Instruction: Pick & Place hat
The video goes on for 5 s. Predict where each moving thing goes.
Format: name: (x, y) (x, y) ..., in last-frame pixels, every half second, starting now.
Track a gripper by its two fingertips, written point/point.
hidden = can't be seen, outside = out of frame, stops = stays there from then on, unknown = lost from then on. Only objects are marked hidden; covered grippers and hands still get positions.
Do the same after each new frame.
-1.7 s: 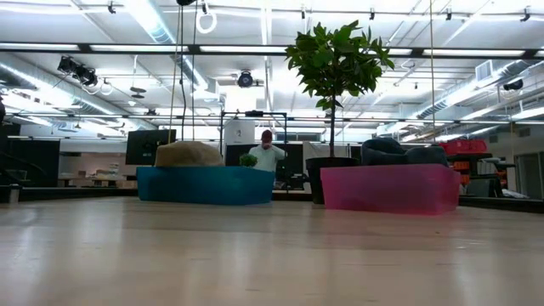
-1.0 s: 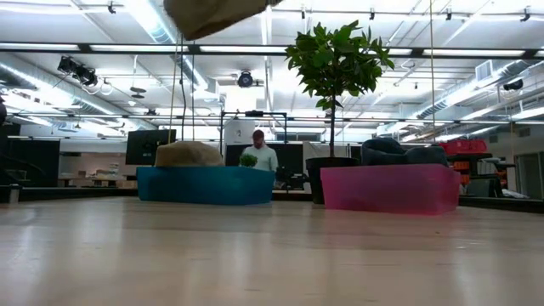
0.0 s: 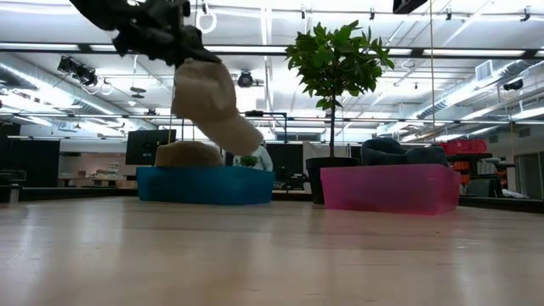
tan baseball cap: (212, 105) (216, 131) (212, 137) (207, 139) (204, 143) (205, 149) stops
robot's left gripper: (219, 60)/(219, 60) (225, 90)/(225, 90) (222, 78)/(222, 78) (214, 90)/(214, 90) (218, 115)/(218, 115) (218, 132)/(219, 131) (221, 137)/(225, 128) (213, 133)/(226, 125) (209, 97)/(220, 87) (218, 51)/(222, 35) outside

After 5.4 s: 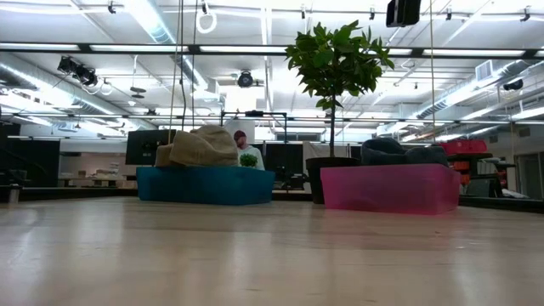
robot's left gripper: outside outside outside outside outside outside (128, 15)/(128, 14) (141, 46)/(140, 45) (141, 79)/(141, 79) (142, 72)/(142, 72) (142, 72)/(142, 71)

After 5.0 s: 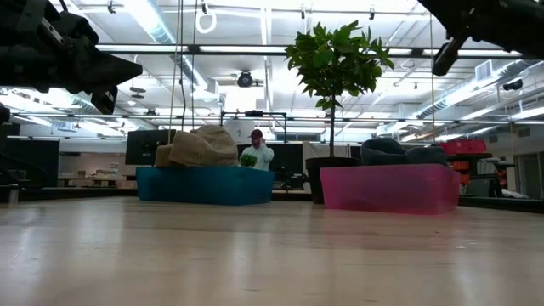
robot's right gripper: outside outside outside (438, 15)/(438, 15) (430, 38)/(430, 38) (425, 76)/(425, 76) stops

